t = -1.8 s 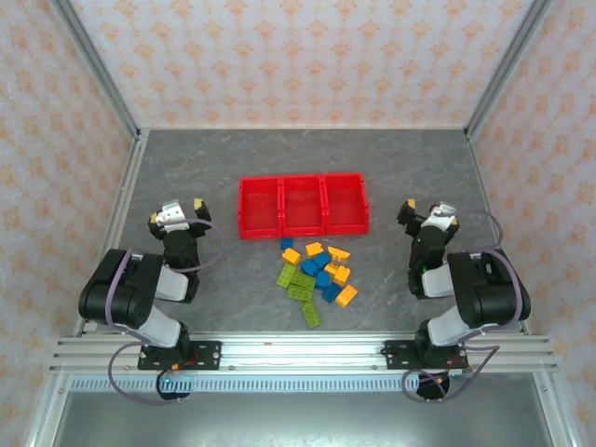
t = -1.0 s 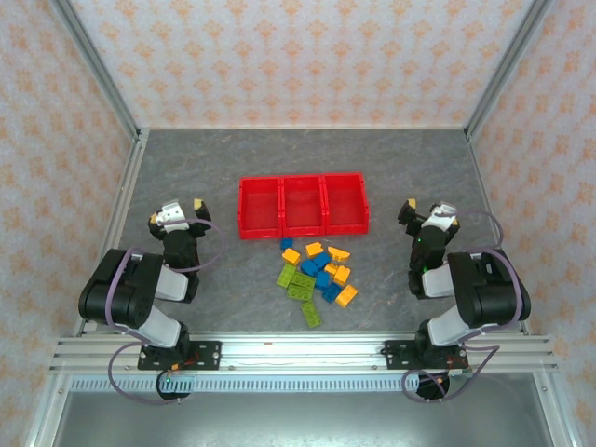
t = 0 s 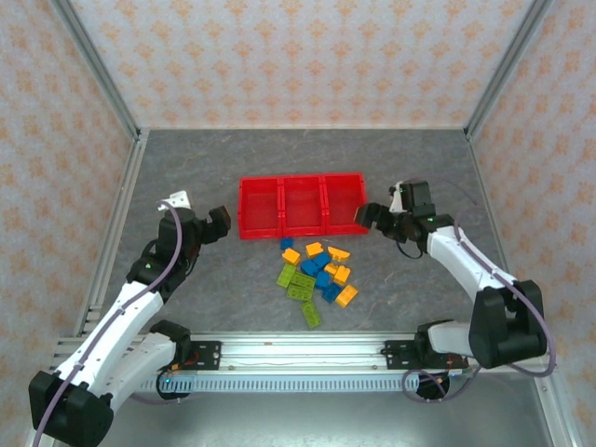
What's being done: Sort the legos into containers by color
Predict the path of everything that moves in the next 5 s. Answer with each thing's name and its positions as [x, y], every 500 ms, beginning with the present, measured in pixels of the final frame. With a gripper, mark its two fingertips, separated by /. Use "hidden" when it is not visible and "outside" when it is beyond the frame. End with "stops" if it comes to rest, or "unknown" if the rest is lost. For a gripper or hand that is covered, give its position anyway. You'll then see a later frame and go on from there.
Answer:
curved orange lego brick: [339, 254] [339, 254] [339, 254] [339, 254] [338, 253] [338, 252] [336, 236] [335, 226] hidden hidden [339, 206]
robot's left gripper: [187, 220]/[219, 210] [194, 229]/[226, 221] [195, 229]/[226, 222] [213, 232]/[244, 230] [221, 236]/[252, 236] [222, 236]/[252, 236] [218, 233]/[249, 233] [215, 234]/[247, 234] [214, 231]/[245, 232] [211, 232]/[240, 236] [210, 231]/[239, 237]
robot's right gripper: [359, 217]/[382, 227] [334, 235]/[357, 230] [338, 250]/[355, 234] [334, 255]/[348, 241] [337, 258]/[349, 246] [336, 259]/[346, 248] [339, 253]/[343, 249] [335, 211]/[340, 208] [336, 194]/[341, 193] [337, 198]/[345, 195] [337, 197]/[347, 194]

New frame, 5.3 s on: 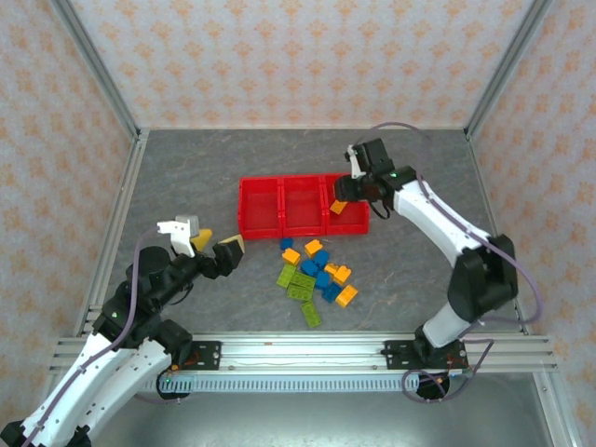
long orange lego brick: [346, 296] [346, 296] [346, 296] [346, 296] [346, 298] [346, 298] [347, 299] [349, 299] [345, 274] [346, 204] [348, 202]
robot's right gripper: [340, 191]/[354, 188] [344, 229]/[370, 235] [353, 280]/[373, 292] [349, 280]/[367, 292] [346, 282]/[365, 293] [346, 281]/[363, 290] [347, 285]/[364, 293] [352, 288]/[364, 293] [342, 261]/[351, 263] [348, 188]/[356, 188] [348, 187]/[356, 186]

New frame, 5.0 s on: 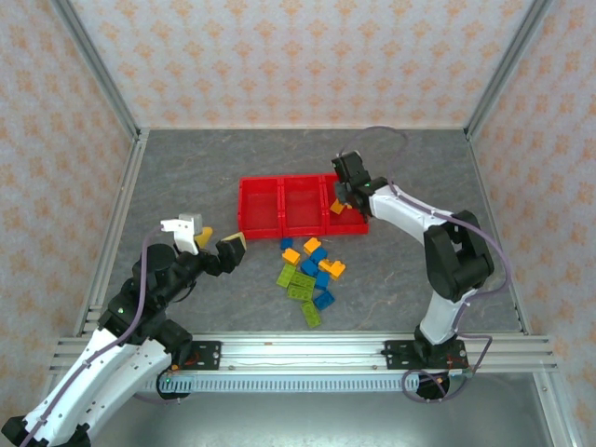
long orange lego brick: [348, 202] [348, 212] [348, 214] [348, 217] [348, 218] [348, 218] [348, 218] [348, 218] [348, 218] hidden hidden
medium orange lego brick: [336, 270] [336, 270] [336, 270] [336, 270] [336, 270] [336, 271] [336, 272] [339, 274] [340, 268] [339, 253] [338, 237]
robot's right gripper: [348, 187]/[355, 186] [341, 196]/[354, 193] [337, 196]/[353, 194] [338, 230]/[362, 234] [335, 248]/[356, 258] [335, 257]/[354, 266] [335, 261]/[352, 269] [342, 261]/[353, 265] [345, 257]/[353, 259] [345, 232]/[352, 233] [346, 185]/[354, 186]

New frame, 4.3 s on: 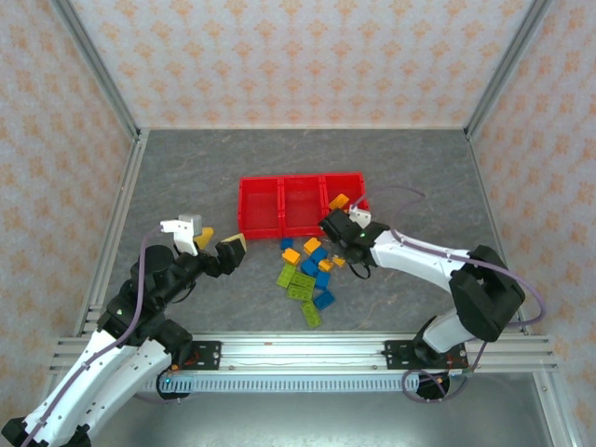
medium orange lego brick: [339, 259] [339, 244] [338, 228] [338, 216] [338, 216] [338, 216] [338, 216] [338, 216] [338, 216] [338, 216] hidden
robot's right gripper: [343, 245]/[350, 246] [346, 194]/[353, 196] [350, 184]/[358, 184] [340, 171]/[368, 175] [344, 198]/[378, 204] [332, 280]/[363, 288] [321, 294]/[343, 305] [315, 292]/[335, 305] [317, 291]/[334, 303] [332, 291]/[343, 298] [333, 282]/[342, 286]

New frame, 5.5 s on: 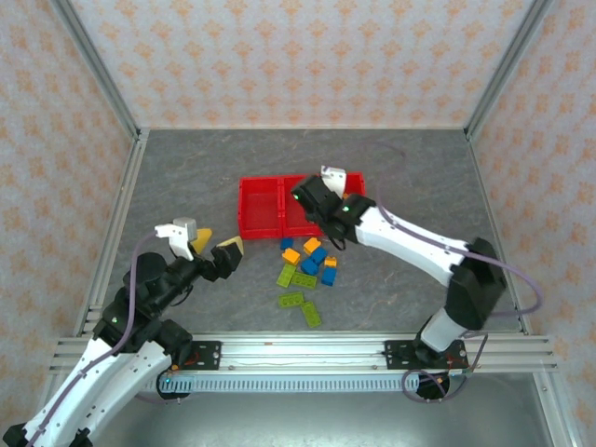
robot's left gripper: [211, 231]/[239, 238] [205, 229]/[235, 233] [204, 229]/[234, 231] [210, 235]/[242, 234] [219, 237]/[250, 238] [230, 239]/[258, 244] [227, 236]/[255, 242] stops
robot's right gripper: [318, 204]/[327, 205] [306, 180]/[314, 178] [300, 194]/[313, 190] [297, 189]/[318, 186] [322, 218]/[355, 221] [326, 270]/[354, 277] [322, 273]/[343, 277] [328, 275]/[343, 276] [325, 252]/[335, 252] [301, 189]/[311, 189] [298, 199]/[308, 198]

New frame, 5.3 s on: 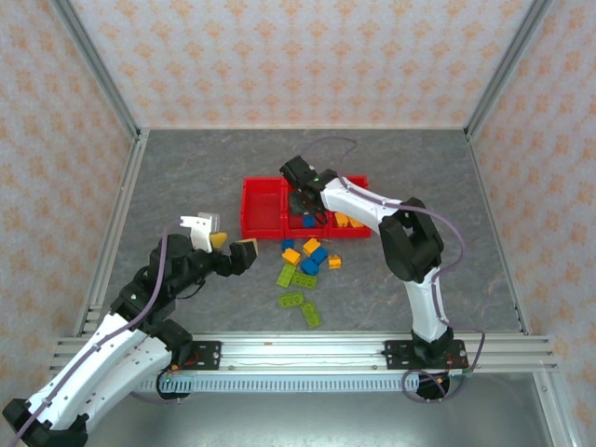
small orange lego brick: [334, 262] [334, 262] [334, 262] [334, 262] hidden hidden hidden hidden hidden hidden [346, 207]
robot's right gripper: [297, 207]/[313, 204] [294, 196]/[313, 194] [307, 182]/[338, 182] [339, 252]/[374, 253] [333, 269]/[362, 269] [325, 262]/[347, 260] [329, 263]/[343, 262] [329, 247]/[340, 246] [334, 192]/[346, 191] [345, 195]/[358, 193] [347, 195]/[364, 192]

